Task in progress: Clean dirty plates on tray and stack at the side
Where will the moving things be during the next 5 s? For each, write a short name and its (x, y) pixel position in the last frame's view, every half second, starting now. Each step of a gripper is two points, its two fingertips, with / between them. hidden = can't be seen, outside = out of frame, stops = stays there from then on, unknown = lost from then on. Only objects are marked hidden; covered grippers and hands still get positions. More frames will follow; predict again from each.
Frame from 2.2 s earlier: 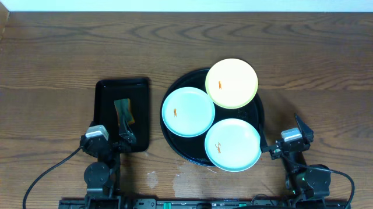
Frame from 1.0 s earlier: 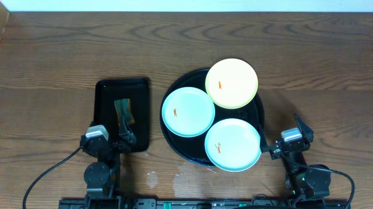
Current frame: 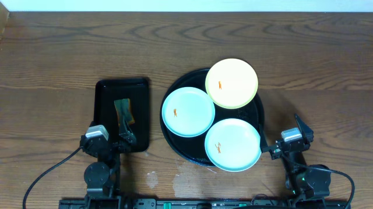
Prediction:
robot's left gripper: (95, 122)/(123, 116) (95, 122)/(123, 116) (95, 122)/(123, 116) (98, 122)/(125, 116) (102, 115)/(131, 114) (101, 94)/(131, 91) (115, 104)/(141, 98) (118, 116)/(129, 112) (124, 120)/(126, 119) (114, 105)/(125, 101) (121, 113)/(122, 112)
robot's right gripper: (260, 125)/(293, 115) (260, 125)/(293, 115) (260, 125)/(293, 115) (259, 125)/(291, 115) (256, 126)/(287, 113) (252, 91)/(281, 81) (239, 82)/(258, 79) (222, 96)/(240, 91) stops

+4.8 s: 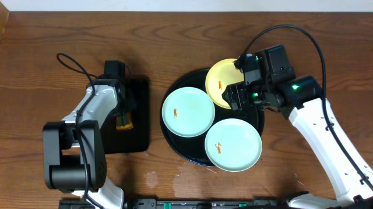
green and orange sponge: (124, 117) (122, 123) (122, 124) (125, 122) (144, 108) (168, 105) (183, 102) (186, 110) hidden hidden (129, 109)
light blue plate: (233, 145) (233, 145) (233, 145) (233, 145) (232, 145) (229, 146) (228, 147) (227, 147) (221, 146) stops
robot's left gripper: (121, 109)/(124, 108) (114, 108)/(121, 105) (120, 121)/(122, 120) (121, 111)/(123, 110) (146, 104)/(147, 104) (168, 100)/(169, 100) (184, 95)/(185, 95) (175, 104)/(176, 104) (155, 98)/(156, 98) (123, 92)/(124, 91) (128, 111)/(131, 110)
robot's right gripper: (223, 95)/(241, 90) (223, 95)/(241, 90) (222, 96)/(242, 90) (221, 99)/(230, 97) (207, 109)/(214, 110) (212, 109)/(212, 109) (212, 109)/(212, 109) (212, 109)/(212, 109) (208, 110)/(208, 110) (209, 110)/(209, 110) (205, 106)/(205, 106)

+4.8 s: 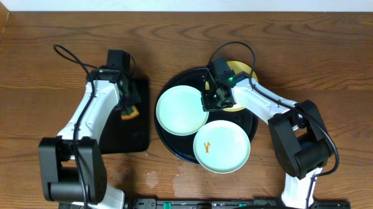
light blue plate: (182, 110) (180, 112) (177, 114) (175, 115) (178, 113) (182, 109) (183, 109) (182, 111) (181, 113) (175, 112) (164, 107)
robot's left gripper: (125, 104)/(126, 104) (141, 104)/(150, 102) (159, 110)/(160, 109) (160, 113)/(162, 112) (151, 110)/(161, 108) (132, 103)/(144, 98) (153, 109)/(156, 108) (162, 114)/(162, 114) (162, 113)/(162, 113) (160, 114)/(163, 113) (121, 99)/(131, 95)
robot's right gripper: (205, 106)/(205, 106) (205, 106)/(205, 106) (198, 107)/(198, 107) (198, 107)/(198, 107) (201, 106)/(201, 106) (206, 92)/(206, 92) (205, 99)/(211, 98) (204, 103)/(209, 103) (194, 105)/(198, 104) (193, 104)/(195, 104) (188, 89)/(188, 89)

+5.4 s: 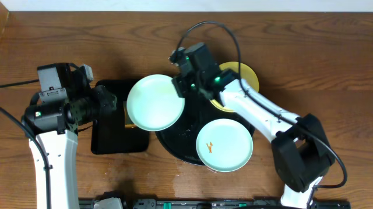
light blue plate: (156, 103) (135, 99) (124, 91) (121, 87) (144, 90) (172, 92) (217, 92) (262, 93) (295, 97) (310, 108) (314, 110)
yellow plate: (233, 87) (233, 87) (233, 87) (233, 87) (233, 87) (231, 87) (224, 90) (217, 93) (213, 95) stops
robot's left gripper: (105, 103)/(115, 98) (93, 104)/(102, 98) (81, 111)/(91, 104) (80, 112)/(90, 104) (80, 112)/(90, 104) (83, 107)/(92, 100) (106, 99)/(116, 95) (115, 99)/(125, 95) (125, 99)/(135, 97) stops
robot's right gripper: (172, 81)/(172, 81) (145, 74)/(145, 74) (134, 71)/(134, 71) (134, 70)/(134, 70) (140, 76)/(140, 76) (205, 61)/(205, 61) (302, 67)/(302, 67) (313, 84)/(323, 93) (307, 95)/(307, 95) (326, 118)/(327, 118) (281, 77)/(289, 80)

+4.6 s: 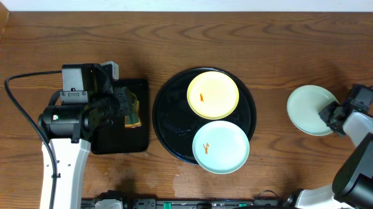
yellow plate: (213, 95) (213, 97) (214, 98) (214, 98) (216, 99) (217, 101) (215, 102) (212, 104) (209, 102) stops
light blue plate: (221, 147) (221, 148) (220, 150) (220, 151) (220, 152) (219, 152) stops
robot's left gripper: (125, 99)/(135, 97) (126, 99)/(138, 97) (159, 98)/(170, 98) (179, 108)/(183, 108) (183, 103)/(187, 103) (184, 103)/(192, 103) (193, 106)/(194, 106) (193, 106)/(194, 106) (184, 104)/(190, 104) (126, 104)/(136, 101) (132, 119)/(133, 118)
robot's right gripper: (328, 115)/(333, 121) (259, 83)/(267, 85) (237, 93)/(238, 93) (236, 93)/(236, 93) (237, 94)/(237, 94) (243, 94)/(243, 94) (238, 96)/(238, 96) (221, 101)/(226, 99) (220, 96)/(221, 96) stops

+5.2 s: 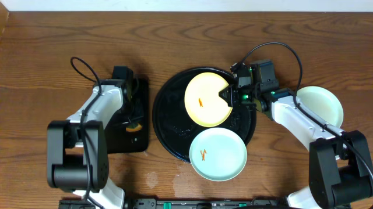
green and orange sponge: (133, 120) (133, 121) (133, 120) (134, 120) (153, 113) (195, 100) (203, 95) (188, 96) (174, 97) (137, 96) (123, 119)
robot's left gripper: (130, 123)/(135, 121) (129, 114)/(136, 112) (124, 119)/(135, 116) (132, 120)/(134, 120) (142, 91)/(143, 90) (201, 86)/(202, 86) (208, 98)/(209, 98) (190, 101)/(190, 101) (166, 92)/(167, 92) (131, 87)/(133, 87) (116, 116)/(124, 112)

